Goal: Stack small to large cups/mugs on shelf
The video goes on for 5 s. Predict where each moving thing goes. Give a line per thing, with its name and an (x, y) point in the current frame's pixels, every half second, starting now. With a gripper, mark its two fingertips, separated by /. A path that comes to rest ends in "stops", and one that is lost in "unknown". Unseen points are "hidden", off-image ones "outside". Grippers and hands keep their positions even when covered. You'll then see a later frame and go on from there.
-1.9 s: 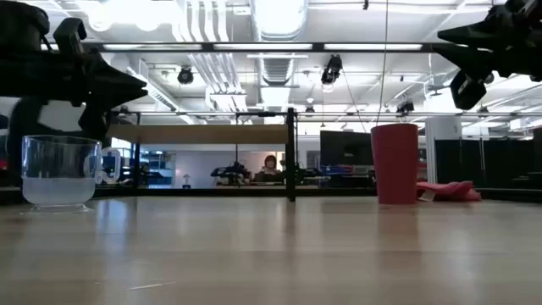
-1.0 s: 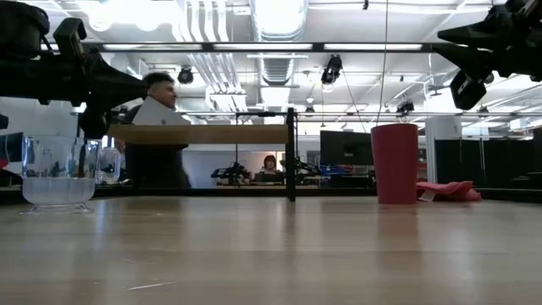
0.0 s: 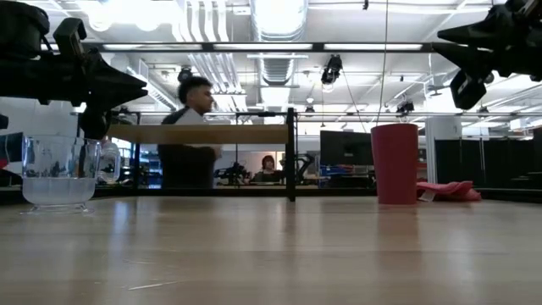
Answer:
robot's left gripper: (144, 96)/(144, 91) (144, 96)/(144, 91) (146, 96)/(146, 91) (153, 38)/(153, 33) outside outside outside outside outside outside outside
robot's right gripper: (438, 37)/(433, 45) (438, 38)/(433, 46) (438, 14)/(433, 23) outside outside outside (417, 62)/(414, 65) (403, 105)/(402, 105) (397, 118)/(397, 120) (388, 120)/(389, 121) (395, 138)/(395, 139)

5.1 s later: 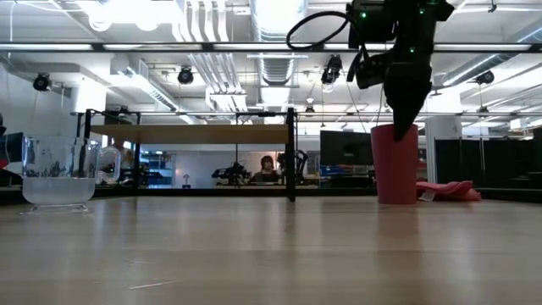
tall pink cup: (395, 164) (377, 142) (315, 53) (292, 73) (279, 84) (277, 90) (274, 94) (269, 96) (263, 97) stops
robot's right gripper: (395, 141)/(396, 142) (370, 115)/(370, 115) (313, 12)/(313, 12) (287, 54)/(287, 54) (276, 60)/(276, 60) (275, 64)/(275, 64) (274, 73)/(274, 73) (269, 71)/(270, 73) (259, 63)/(261, 66) outside outside

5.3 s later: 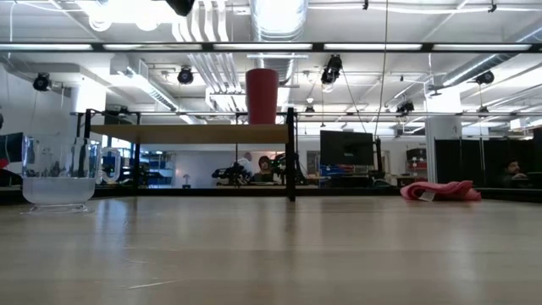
red mug: hidden hidden hidden hidden hidden hidden (323, 36) (292, 50) (277, 42) (277, 42) (279, 36)
robot's left gripper: outside outside outside outside outside outside outside outside outside outside (263, 11)/(262, 0)
robot's right gripper: outside outside outside outside outside (456, 46)/(456, 46) (325, 6)/(325, 6) (291, 24)/(291, 24) (280, 17)/(280, 17) (281, 12)/(281, 12) (282, 6)/(282, 6)

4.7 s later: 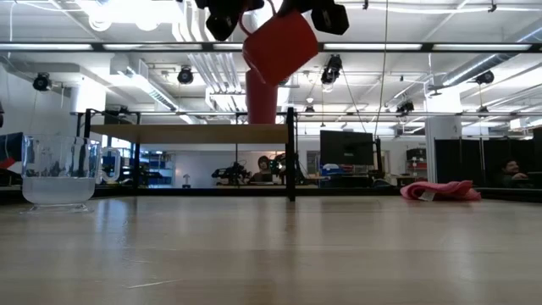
red mug: (279, 43) (279, 36) (279, 37) (278, 42) (277, 42) (277, 43) (279, 43) (269, 64) (242, 57) (214, 48) (205, 66)
robot's left gripper: (262, 5)/outside (264, 8)/outside (264, 5)/outside (265, 3)/outside (266, 9)/outside (265, 9)/(265, 6) (263, 14)/(263, 11) (253, 34)/(254, 32) (236, 22)/(236, 19) (191, 10)/(193, 8) (182, 37)/(184, 35)
robot's right gripper: (282, 13)/(282, 13) (282, 5)/(282, 5) (283, 8)/(283, 8) (280, 13)/(280, 13) (274, 9)/(274, 9) (275, 9)/(275, 9) (273, 4)/(275, 9) outside outside outside outside

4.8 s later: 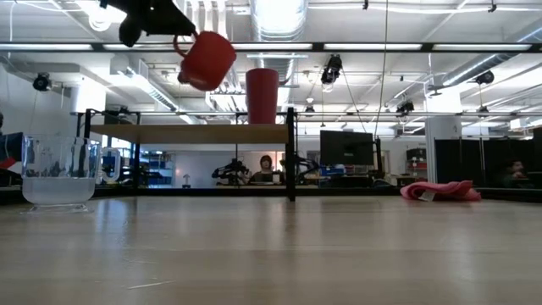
red mug: (207, 60) (203, 76) (199, 92) (198, 103) (206, 98) (211, 101) stops
robot's left gripper: (189, 30)/(191, 28) (178, 55)/(180, 53) (179, 70)/(181, 69) (184, 95)/(186, 93) (193, 80)/(195, 78) (196, 77)/(200, 73) (196, 76)/(200, 73) (186, 49)/(189, 44) (113, 59)/(112, 52) (92, 98)/(89, 92) (85, 130)/(82, 125)

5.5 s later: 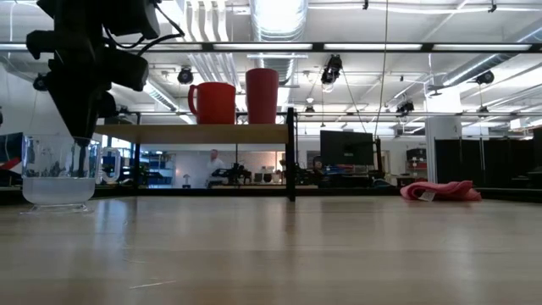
clear glass mug: (64, 173) (72, 164) (90, 116) (112, 91) (132, 98) (153, 104) (162, 108) stops
robot's left gripper: (91, 139)/(88, 135) (90, 148)/(89, 147) (100, 102)/(100, 102) (137, 52)/(137, 52) (145, 79)/(145, 79) (150, 99)/(150, 99) (158, 96)/(158, 96) (159, 97)/(159, 97) (157, 95)/(159, 95) (153, 42)/(156, 38) outside

